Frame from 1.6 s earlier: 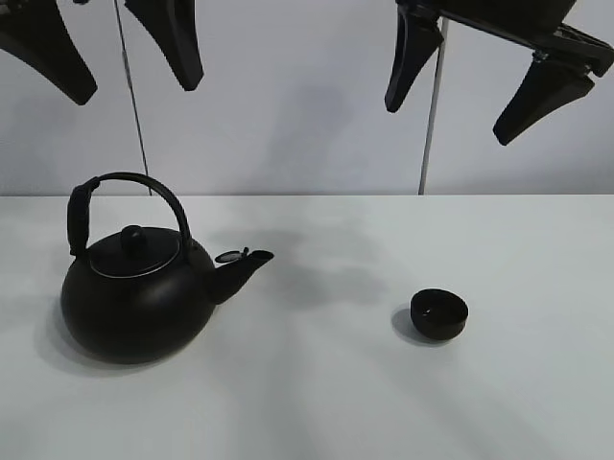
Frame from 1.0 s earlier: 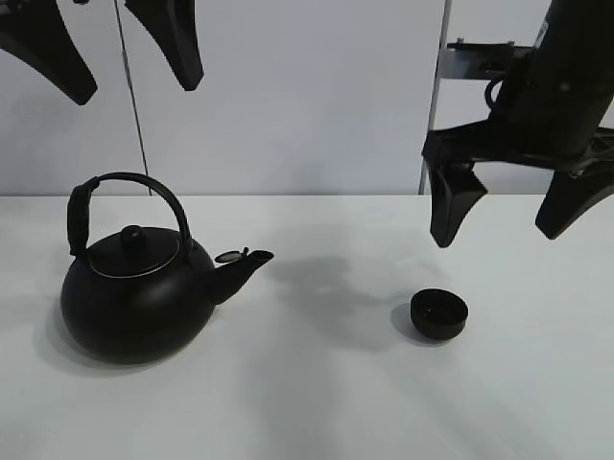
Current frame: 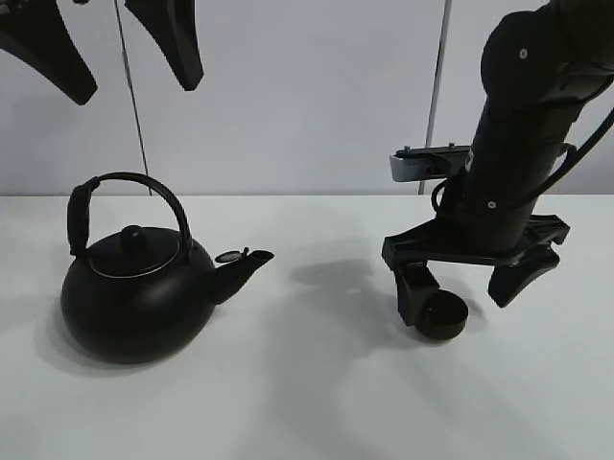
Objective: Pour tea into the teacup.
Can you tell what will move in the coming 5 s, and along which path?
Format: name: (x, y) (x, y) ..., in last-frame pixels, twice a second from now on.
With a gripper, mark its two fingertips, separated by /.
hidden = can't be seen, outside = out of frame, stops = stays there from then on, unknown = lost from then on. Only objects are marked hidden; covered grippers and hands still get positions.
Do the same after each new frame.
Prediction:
small black teacup: (438, 314) (418, 287) (397, 259) (353, 290) (331, 305) (326, 307) stops
right gripper: (409, 324)/(500, 306) (392, 299)/(464, 284) (375, 274)/(428, 262) (331, 308)/(383, 291) (307, 325)/(367, 303) (299, 329)/(373, 302) (313, 265)/(403, 246) (398, 136)/(497, 157) (398, 126)/(499, 152) stops

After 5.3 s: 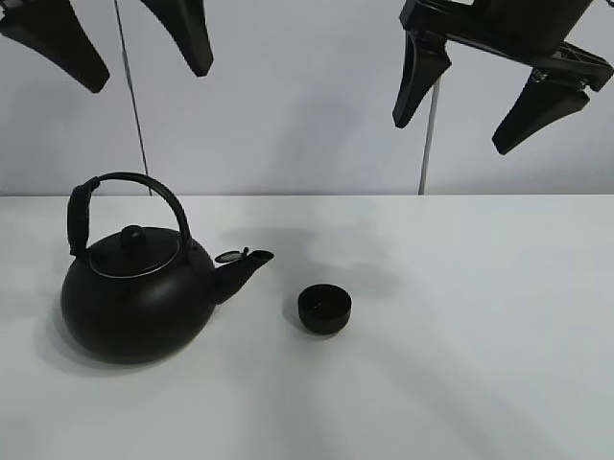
black teapot: (145, 286) (145, 286) (145, 286) (145, 286) (145, 286) (145, 286) (145, 286) (144, 285) (140, 285) (155, 240) (194, 226)
left gripper: (100, 88)/(204, 74) (71, 49)/(171, 42) (83, 122)/(134, 110) (86, 190)/(109, 175) (88, 215)/(108, 201) (100, 226)/(117, 213) (114, 221)/(125, 212) (122, 214)/(127, 210) (109, 213)/(115, 208) (124, 171)/(129, 167) (172, 157)/(178, 153)
right gripper: (398, 126)/(500, 151) (395, 117)/(494, 143) (387, 90)/(481, 118) (380, 63)/(471, 92) (378, 51)/(467, 81) stops

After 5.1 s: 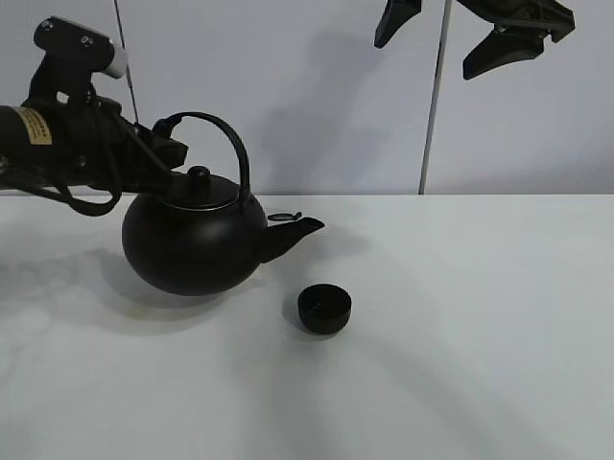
black teapot: (201, 225) (213, 235) (211, 242) (211, 246) (210, 243) (212, 244) (215, 245) (212, 245) stops
left gripper: (181, 156)/(187, 152) (198, 165)/(204, 162) (204, 168)/(210, 164) (208, 170)/(214, 166) (209, 168)/(215, 164) (212, 169)/(217, 165) stops

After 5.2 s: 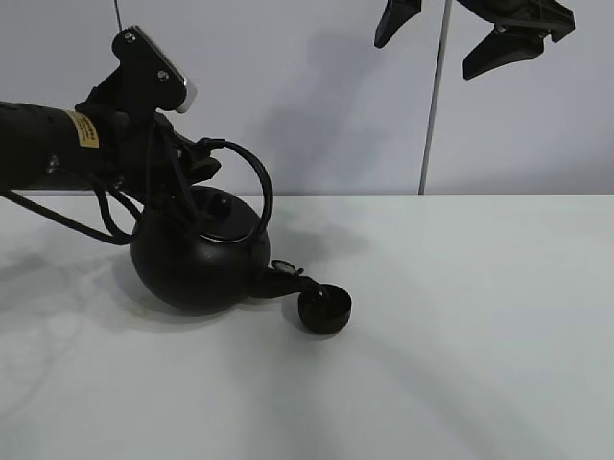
black teapot: (208, 244) (222, 228) (204, 235) (163, 260) (161, 282) stops
left gripper: (214, 171)/(220, 167) (215, 158)/(220, 154) (184, 164)/(190, 161) (130, 186)/(136, 182) (130, 208)/(137, 204) (136, 212)/(146, 203) (128, 187)/(142, 175) (108, 136)/(124, 126) (103, 80)/(179, 69) (118, 98)/(227, 77) (124, 122)/(229, 95)
right gripper: (378, 46)/(466, 77) (378, 46)/(466, 77) (378, 46)/(466, 77) (378, 46)/(466, 77) (378, 46)/(466, 77) (378, 46)/(466, 77) (378, 46)/(466, 77) (378, 46)/(466, 77) (378, 46)/(466, 77) (373, 71)/(465, 108) (370, 102)/(468, 145)

